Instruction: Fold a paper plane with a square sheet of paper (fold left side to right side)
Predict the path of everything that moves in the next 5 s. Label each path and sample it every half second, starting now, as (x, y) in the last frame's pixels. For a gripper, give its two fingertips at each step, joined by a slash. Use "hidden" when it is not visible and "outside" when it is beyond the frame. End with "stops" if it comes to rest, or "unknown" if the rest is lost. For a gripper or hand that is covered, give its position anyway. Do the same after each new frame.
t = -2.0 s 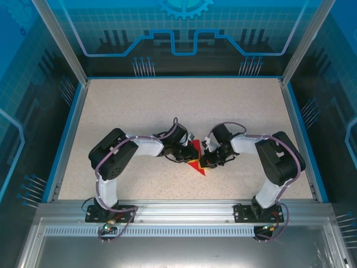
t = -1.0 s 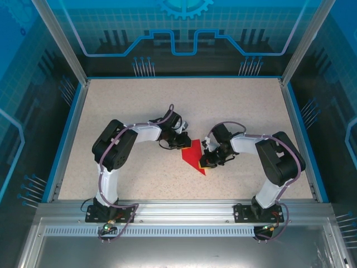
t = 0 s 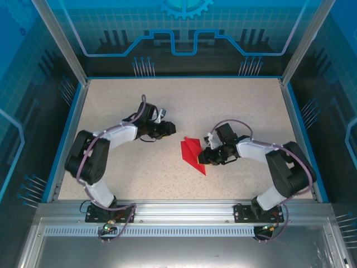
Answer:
red folded paper: (193, 154) (193, 154) (193, 154) (194, 145) (195, 128) (194, 126) (193, 123) (192, 122) (191, 122) (194, 125) (199, 134)
robot's left gripper: (170, 134)/(176, 132) (183, 152)/(188, 149) (189, 148)/(194, 145) (194, 141)/(195, 141) (192, 116)/(192, 116) (189, 114)/(189, 114) (188, 115)/(188, 115) (188, 116)/(188, 116) (188, 116)/(188, 116) (172, 115)/(182, 118) (148, 117)/(162, 118)
robot's right gripper: (198, 162)/(202, 163) (204, 145)/(214, 144) (206, 145)/(219, 145) (211, 141)/(219, 144) (212, 130)/(217, 131) (201, 136)/(202, 133) (204, 132)/(204, 129) (200, 136)/(200, 132) (198, 134)/(198, 133) (203, 130)/(203, 130) (207, 143)/(208, 142)

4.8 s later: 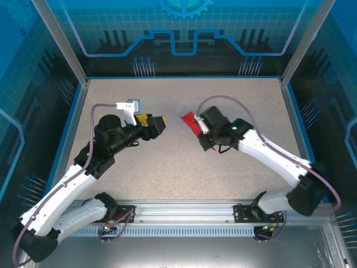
red folded paper: (199, 130) (199, 142) (199, 150) (199, 149) (200, 148) (195, 146) (190, 146) (191, 149) (193, 152) (196, 153) (199, 153)
robot's left gripper: (152, 115)/(165, 117) (147, 118)/(161, 119) (153, 124)/(168, 121) (181, 142)/(192, 138) (192, 143)/(196, 142) (187, 139)/(188, 139) (184, 141)/(184, 141) (184, 142)/(184, 142) (178, 142)/(186, 144) (189, 152)/(201, 160) (197, 160)/(209, 170)
robot's right gripper: (203, 138)/(204, 138) (207, 149)/(208, 147) (194, 161)/(204, 152) (203, 144)/(218, 140) (206, 139)/(218, 139) (204, 139)/(214, 138) (200, 137)/(204, 136) (199, 136)/(200, 136) (201, 138)/(201, 138) (202, 141)/(202, 141) (206, 142)/(206, 142)

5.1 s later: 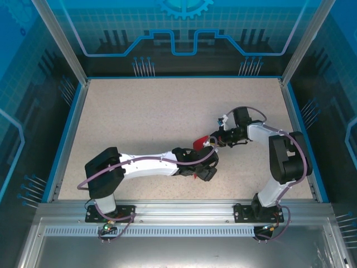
red folded paper: (200, 153) (203, 154) (197, 153) (191, 153) (189, 152) (189, 152) (190, 153) (191, 153) (192, 153) (193, 153) (196, 152)
robot's left gripper: (197, 161)/(210, 171) (193, 154)/(208, 164) (159, 144)/(177, 147) (169, 153)/(186, 159) (191, 156)/(207, 166) (187, 159)/(198, 166) (189, 162)/(194, 166) (191, 164)/(192, 165) (194, 164)/(194, 164) (195, 162)/(195, 162) (197, 161)/(198, 161)
robot's right gripper: (208, 142)/(208, 142) (206, 142)/(206, 142) (186, 134)/(186, 134) (197, 140)/(197, 140) (198, 142)/(198, 142) (198, 142)/(198, 142) (199, 143)/(199, 143) (199, 144)/(199, 144) (200, 135)/(205, 138) (212, 136)/(219, 139) (211, 147)/(218, 149)

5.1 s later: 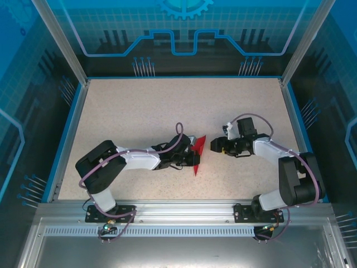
robot's left gripper: (199, 160)/(199, 160) (198, 159)/(198, 159) (196, 158)/(196, 158) (195, 158)/(196, 158) (195, 159)/(195, 158) (194, 159)/(195, 158) (186, 152)/(190, 150) (191, 150)/(194, 147) (192, 149)/(192, 149) stops
robot's right gripper: (210, 148)/(217, 150) (205, 149)/(212, 151) (200, 150)/(206, 152) (197, 150)/(202, 152) (196, 149)/(201, 151) (196, 149)/(201, 152) (196, 149)/(201, 152) (196, 149)/(201, 152) (196, 149)/(201, 151) (194, 141)/(201, 144) (194, 142)/(202, 145)

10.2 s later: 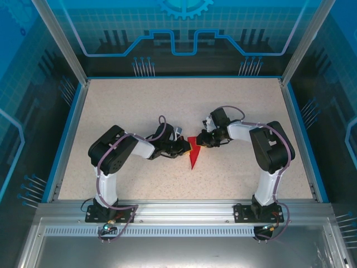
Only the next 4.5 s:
robot's left gripper: (192, 150)/(192, 150) (187, 151)/(190, 149) (195, 154)/(196, 154) (196, 158)/(197, 157) (196, 161)/(198, 161) stops
robot's right gripper: (197, 144)/(199, 145) (197, 145)/(199, 145) (197, 145)/(199, 145) (197, 145)/(199, 145) (197, 145)/(199, 145) (197, 145)/(198, 145) (197, 148)/(198, 148) (195, 152)/(196, 153) (196, 152)/(197, 152) (197, 148)/(199, 148)

